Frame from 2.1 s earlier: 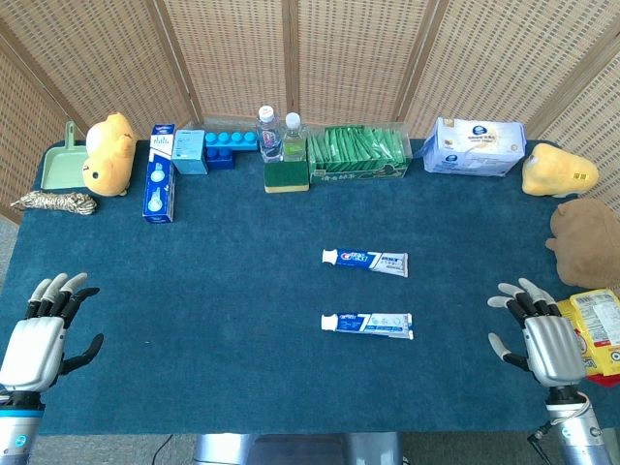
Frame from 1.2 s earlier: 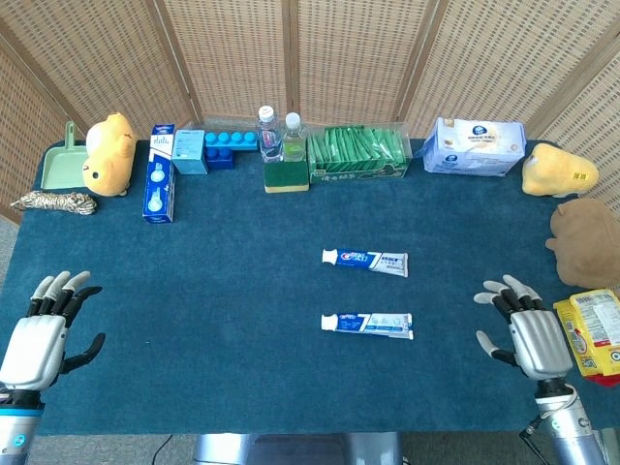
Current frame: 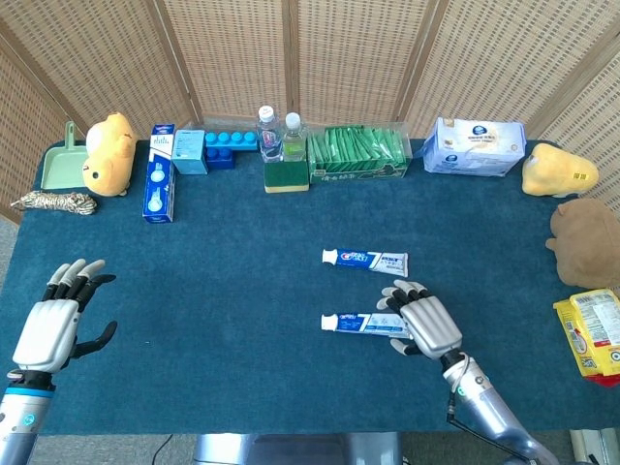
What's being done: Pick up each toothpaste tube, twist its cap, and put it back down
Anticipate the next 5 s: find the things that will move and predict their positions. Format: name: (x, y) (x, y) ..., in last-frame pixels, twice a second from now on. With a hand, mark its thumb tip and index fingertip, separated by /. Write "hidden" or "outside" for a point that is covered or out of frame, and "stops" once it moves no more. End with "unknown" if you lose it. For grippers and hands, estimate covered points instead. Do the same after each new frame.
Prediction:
blue and light-blue toothpaste tube: (367, 325) (367, 325) (367, 325) (366, 325) (362, 324) (360, 325) (364, 327) (367, 328) (360, 329) (350, 332) (344, 334)
left robot hand: (114, 324)/(114, 277) (113, 325)/(113, 278) (110, 325)/(109, 278) (110, 325)/(108, 278) (107, 326)/(105, 280) (107, 330)/(105, 282) (134, 326)/(138, 279) (179, 319)/(191, 276) (237, 319)/(255, 283) (284, 325)/(305, 293) (297, 326)/(317, 298)
right robot hand: (392, 341)/(379, 306) (396, 339)/(385, 303) (389, 341)/(380, 309) (382, 340)/(374, 311) (376, 338)/(370, 313) (373, 339)/(371, 314) (376, 341)/(374, 317) (379, 341)/(377, 317) (372, 343)/(371, 317) (364, 347)/(362, 320) (356, 351)/(355, 324)

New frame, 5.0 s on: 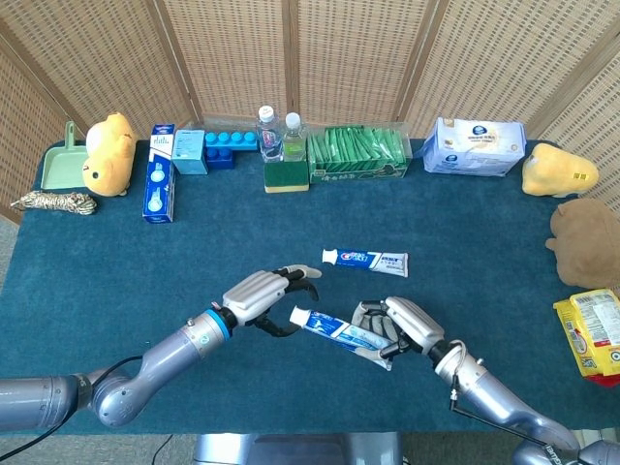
blue and light-blue toothpaste tube: (344, 334) (347, 333) (349, 331) (348, 331) (349, 331) (351, 331) (354, 327) (353, 327) (356, 325) (359, 315) (361, 312)
left robot hand: (297, 326)/(317, 298) (297, 325)/(315, 298) (298, 323)/(316, 297) (299, 322)/(317, 295) (301, 321)/(320, 294) (301, 320)/(315, 297) (299, 317)/(310, 297) (299, 316)/(311, 295) (300, 315)/(308, 296) (296, 311)/(301, 297) (292, 307)/(299, 291)
right robot hand: (356, 351)/(355, 324) (360, 346)/(359, 321) (362, 344)/(360, 319) (361, 346)/(360, 320) (361, 348)/(360, 321) (363, 346)/(362, 320) (365, 342)/(364, 317) (364, 342)/(363, 317) (367, 337)/(366, 313) (373, 324)/(371, 303) (375, 320)/(373, 300)

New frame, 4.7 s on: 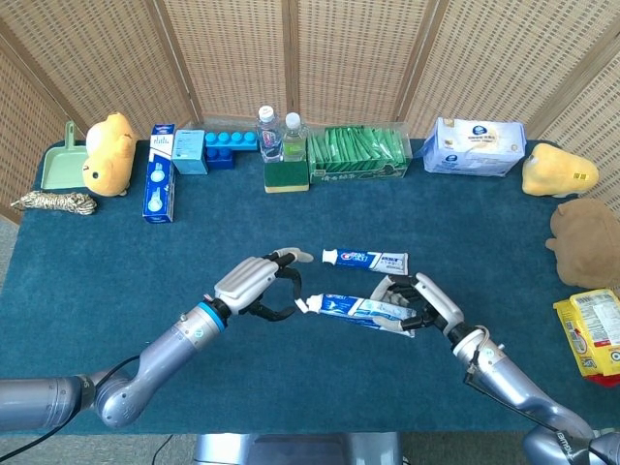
blue and light-blue toothpaste tube: (361, 312) (361, 312) (358, 314) (362, 309) (366, 305) (371, 298) (376, 296) (384, 317) (393, 329) stops
left robot hand: (294, 309)/(296, 298) (291, 305)/(300, 286) (293, 306)/(308, 280) (296, 312)/(310, 289) (294, 315)/(307, 294) (295, 321)/(308, 299) (288, 321)/(302, 298) (245, 299)/(257, 269) (178, 292)/(184, 261) (151, 298)/(156, 265) (140, 300)/(143, 265)
right robot hand: (375, 320)/(373, 299) (374, 320)/(373, 300) (371, 321)/(370, 300) (375, 316)/(374, 296) (380, 309)/(378, 292) (383, 301)/(383, 284) (386, 299)/(387, 282) (391, 319)/(392, 303) (402, 331)/(401, 314) (415, 322)/(408, 301) (412, 313)/(407, 278)

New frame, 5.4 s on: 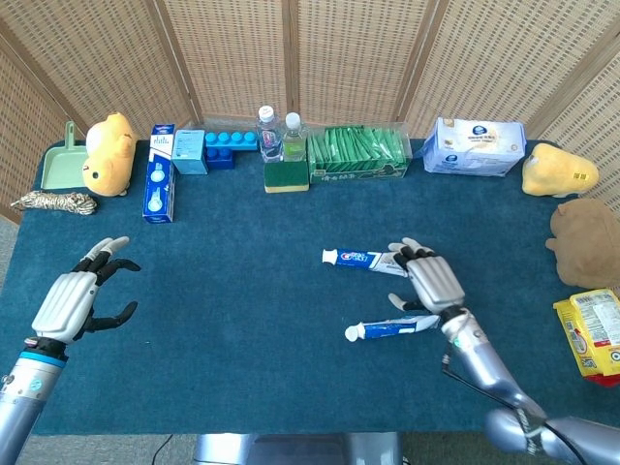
blue and white toothpaste tube: (366, 261) (366, 261) (366, 261) (367, 259) (367, 258) (366, 258) (364, 259) (376, 274) (376, 296) (365, 308) (352, 317)
left robot hand: (135, 304)/(139, 269) (133, 305)/(137, 268) (133, 305)/(137, 268) (131, 306)/(135, 269) (129, 306)/(133, 269) (128, 307)/(132, 270) (126, 308)/(130, 270) (152, 302)/(158, 264) (212, 295)/(223, 260) (266, 298)/(281, 265) (289, 302)/(304, 270)
right robot hand: (390, 295)/(390, 247) (376, 282)/(370, 247) (375, 275)/(372, 241) (376, 269)/(373, 238) (375, 268)/(370, 240) (370, 269)/(366, 244) (364, 267)/(364, 246) (372, 279)/(376, 259) (374, 302)/(377, 282) (363, 315)/(365, 294) (349, 324)/(351, 303)

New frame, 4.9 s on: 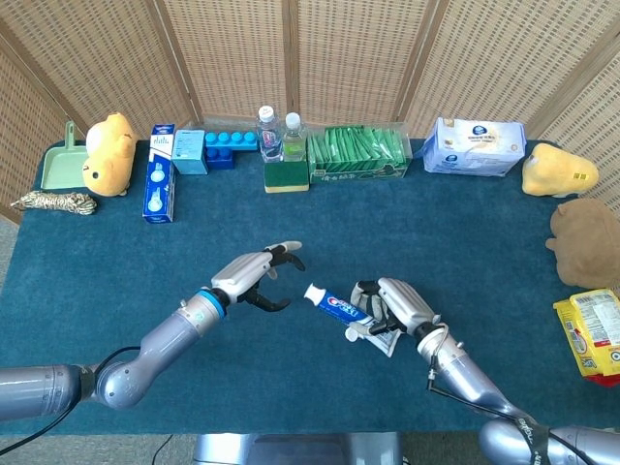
blue and white toothpaste tube: (354, 318) (345, 316) (343, 320) (343, 320) (344, 318) (344, 312) (351, 302) (352, 303) (369, 296) (389, 282) (394, 277)
left robot hand: (289, 301)/(303, 269) (293, 306)/(308, 274) (296, 302)/(311, 277) (296, 301)/(310, 281) (296, 301)/(305, 287) (294, 301)/(301, 287) (287, 298)/(293, 286) (284, 292)/(293, 278) (243, 291)/(257, 261) (162, 307)/(170, 271) (108, 319)/(111, 281)
right robot hand: (351, 325)/(353, 303) (342, 323)/(344, 301) (340, 326)/(342, 305) (339, 326)/(342, 305) (341, 324)/(343, 303) (344, 317)/(347, 300) (350, 307)/(355, 293) (350, 308)/(356, 294) (367, 300)/(374, 286) (389, 287)/(394, 273) (411, 279)/(414, 259)

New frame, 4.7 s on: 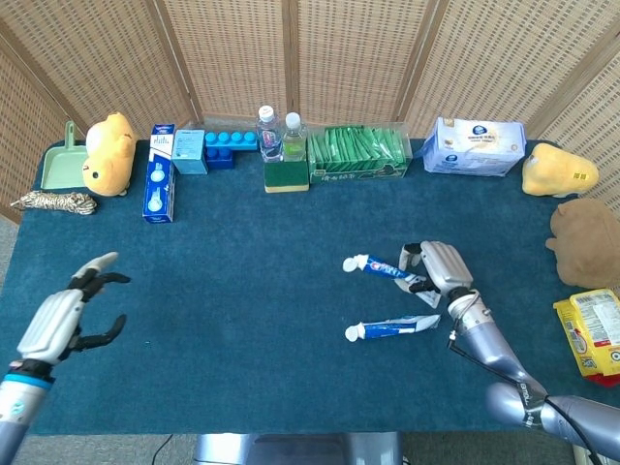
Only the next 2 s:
left robot hand: (124, 317)/(129, 280) (97, 321)/(99, 282) (72, 331)/(71, 292) (60, 348)/(58, 308) (63, 355)/(61, 315)
right robot hand: (396, 281)/(401, 268) (421, 279)/(423, 253) (457, 292)/(457, 259) (493, 320)/(493, 291) (499, 329)/(500, 301)

